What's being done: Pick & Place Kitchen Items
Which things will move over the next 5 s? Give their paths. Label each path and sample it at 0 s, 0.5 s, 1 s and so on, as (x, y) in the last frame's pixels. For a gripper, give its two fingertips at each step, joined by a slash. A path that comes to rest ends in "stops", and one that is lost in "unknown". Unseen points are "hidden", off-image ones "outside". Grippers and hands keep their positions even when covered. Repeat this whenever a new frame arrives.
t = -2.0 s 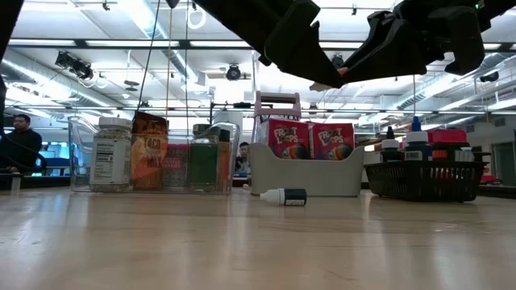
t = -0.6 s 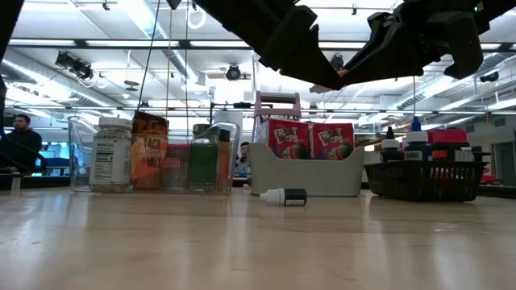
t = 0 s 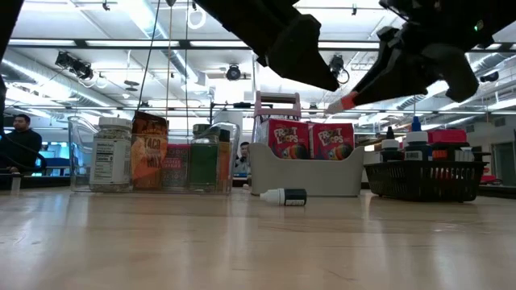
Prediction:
small red bottle with white cap: (343, 103) (375, 109) (405, 116) hidden hidden hidden hidden hidden hidden hidden hidden
small dark green bottle with white cap: (285, 197) (285, 197) (285, 197) (285, 197) (285, 197) (285, 197) (285, 197) (285, 197) (336, 199) (387, 202) (436, 204)
robot's left gripper: (326, 79)/(336, 85) (324, 80)/(335, 86) (326, 78)/(337, 83) (326, 77)/(338, 81) (326, 77)/(338, 82) (311, 119)/(318, 113) (274, 174)/(274, 177) (274, 186)/(273, 191) (278, 202)/(281, 208) (285, 200)/(286, 205) (285, 200)/(286, 205)
robot's right gripper: (352, 99)/(350, 95) (371, 88)/(370, 86) (414, 108)/(415, 108) (417, 112)/(419, 112) (404, 112)/(408, 110) (368, 74)/(369, 77) (358, 88)/(357, 88) (348, 87)/(348, 88) (349, 87)/(348, 89) (397, 104)/(364, 114) (427, 207)/(379, 195)

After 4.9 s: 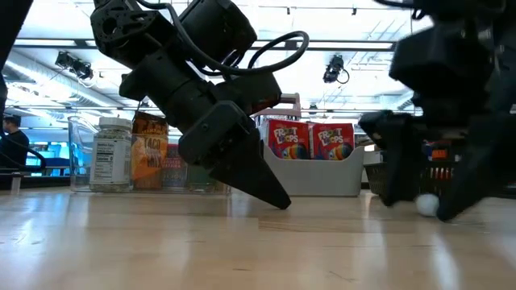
small dark green bottle with white cap: (428, 204) (468, 205) (471, 205) (470, 205) (471, 204) (471, 183) (462, 136) (446, 119) hidden hidden hidden
robot's left gripper: (285, 200)/(286, 205) (285, 200)/(286, 204) (285, 200)/(287, 204) (289, 196)/(291, 200) (292, 193)/(295, 196) (292, 193)/(295, 196) (292, 193)/(295, 196) (292, 193)/(295, 196) (292, 193)/(295, 196) (313, 121)/(319, 110) (221, 17)/(220, 4)
robot's right gripper: (434, 214)/(383, 201) (440, 214)/(390, 201) (427, 136)/(405, 147) (446, 178)/(441, 185) (456, 217)/(451, 216) (460, 208)/(456, 208) (434, 134)/(433, 135) (425, 111)/(426, 110) (431, 152)/(434, 150) (418, 112)/(420, 113) (405, 39)/(398, 46)

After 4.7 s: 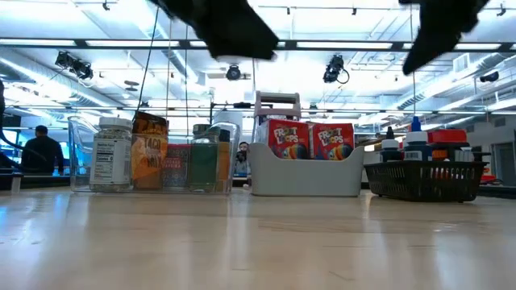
robot's left gripper: (280, 63)/(285, 50) (183, 13)/outside (148, 33)/(138, 18) (146, 36)/(136, 23) (145, 45)/(135, 33) (146, 48)/(136, 36) stops
robot's right gripper: (405, 73)/(406, 78) (406, 6)/(394, 18) outside/(410, 14) outside/(439, 8) outside/(441, 6) (451, 18)/(430, 32) (449, 27)/(429, 41) (456, 21)/(433, 34) (437, 57)/(420, 65) (431, 59)/(416, 67) (431, 59)/(416, 67)

